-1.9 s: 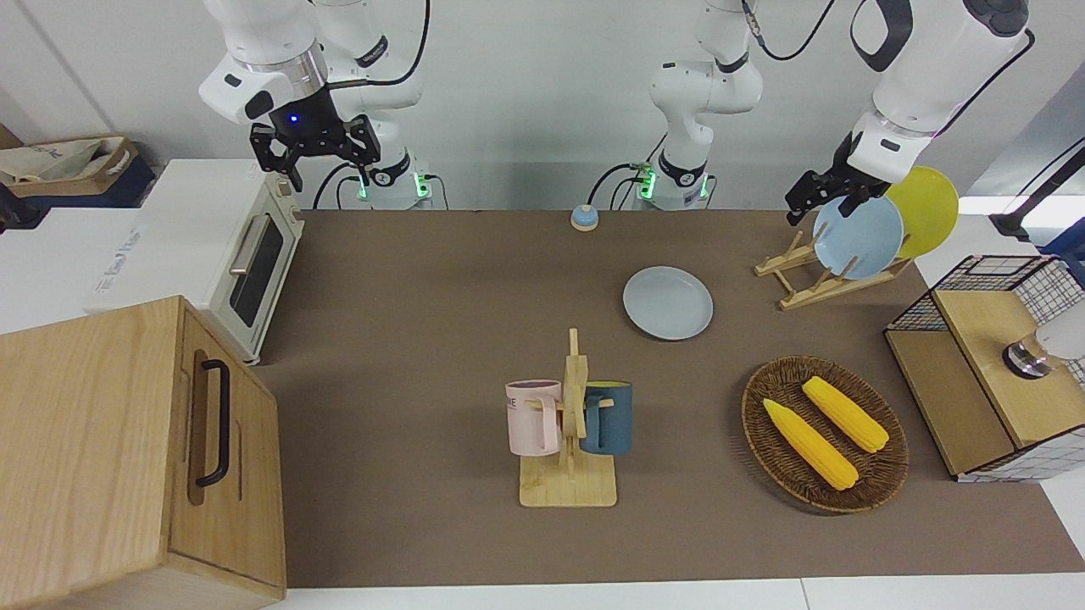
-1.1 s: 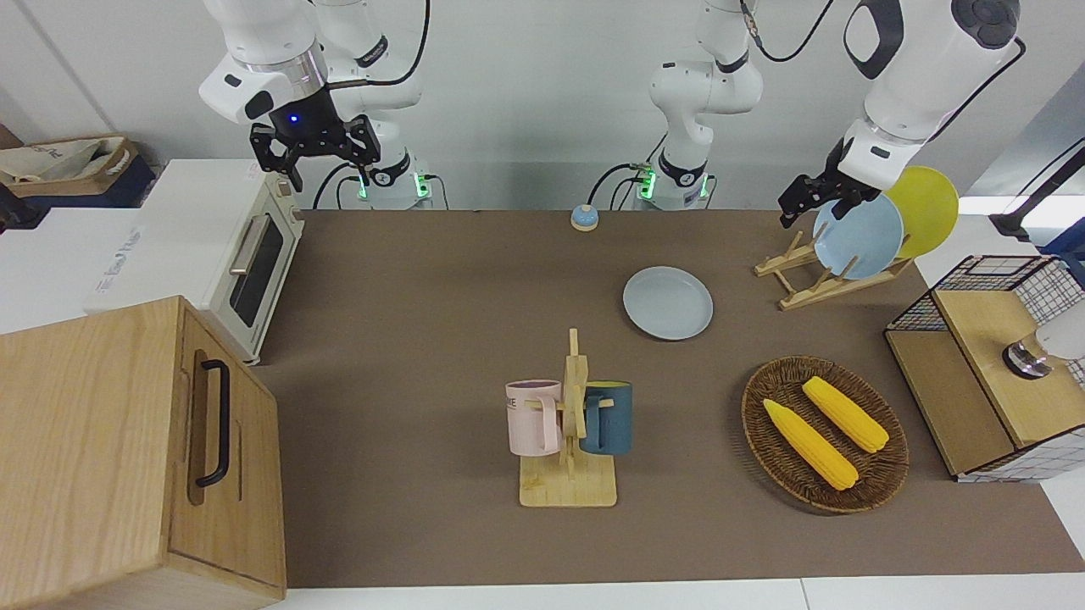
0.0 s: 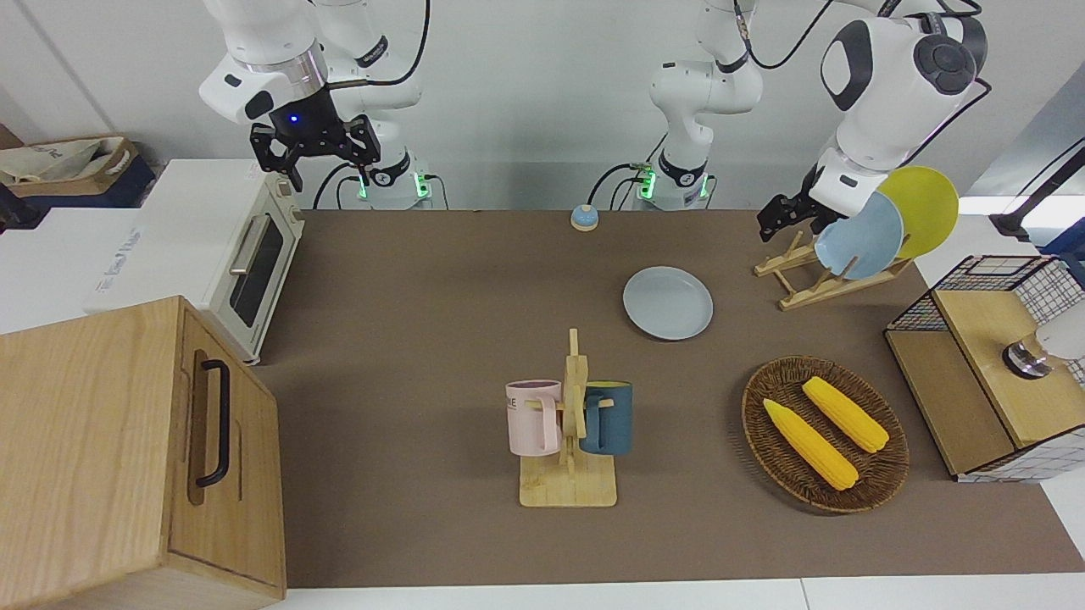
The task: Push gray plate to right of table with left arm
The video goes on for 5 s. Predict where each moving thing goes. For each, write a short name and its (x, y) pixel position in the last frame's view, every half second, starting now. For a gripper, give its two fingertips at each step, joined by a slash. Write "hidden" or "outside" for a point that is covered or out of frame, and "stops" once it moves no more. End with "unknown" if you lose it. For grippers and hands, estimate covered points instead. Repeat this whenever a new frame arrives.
gray plate: (668, 303) (668, 303) (668, 303) (668, 303) (668, 303) (667, 303) (665, 304) (664, 305) (659, 305) (628, 308) (591, 307)
robot's left gripper: (758, 246)/(804, 238) (737, 267)/(780, 260) (721, 284)/(761, 278) (697, 292)/(736, 286) (688, 296)/(726, 290) (686, 301)/(722, 295) (691, 303)/(712, 299) (698, 301)/(701, 301) (689, 301)/(690, 300) (659, 298)/(661, 297) (626, 295)/(627, 294)

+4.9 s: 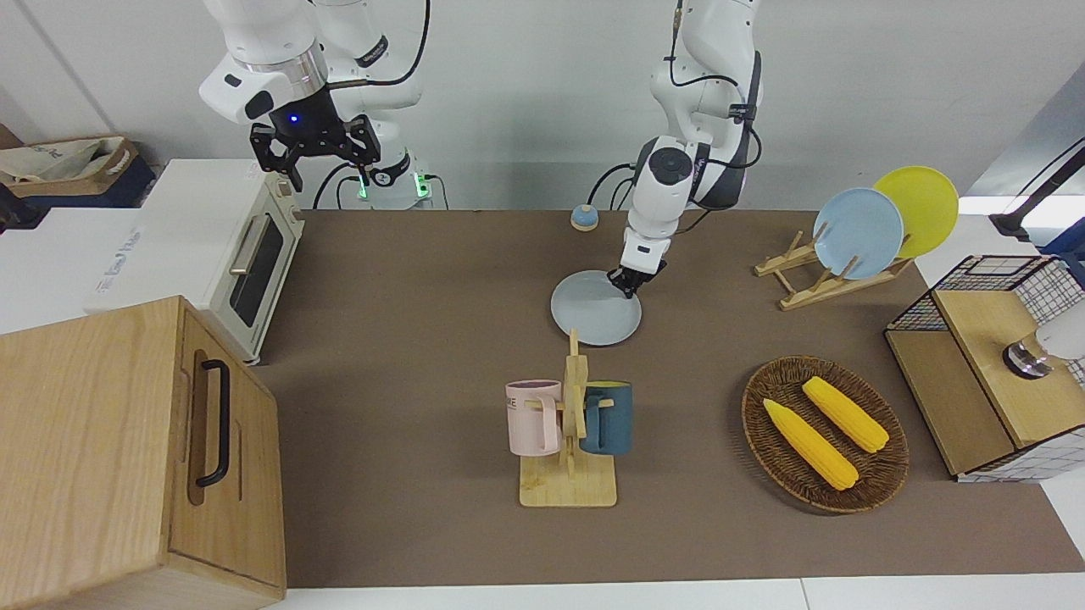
gray plate: (595, 307) (569, 307) (543, 306) (518, 305) (489, 305) (467, 305) (446, 305) (434, 305) stops
robot's left gripper: (631, 295)/(632, 295) (598, 295)/(600, 294) (566, 290)/(568, 289) (531, 286)/(532, 285) (498, 285)/(500, 284) (477, 281)/(479, 280) (468, 283)/(469, 283) (464, 289)/(486, 274) (465, 294)/(498, 272) (559, 323)/(597, 300) (680, 297)/(727, 281)

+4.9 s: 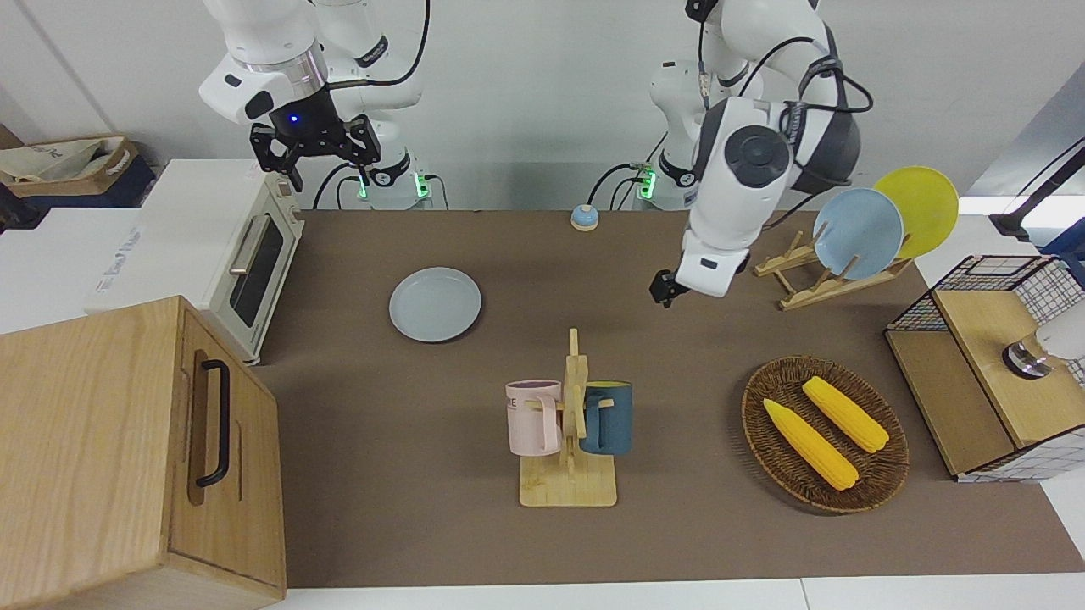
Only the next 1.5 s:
robot's left gripper: (664, 304)/(709, 286) (759, 252)/(810, 243) (790, 209)/(843, 202) (784, 232)/(836, 226)

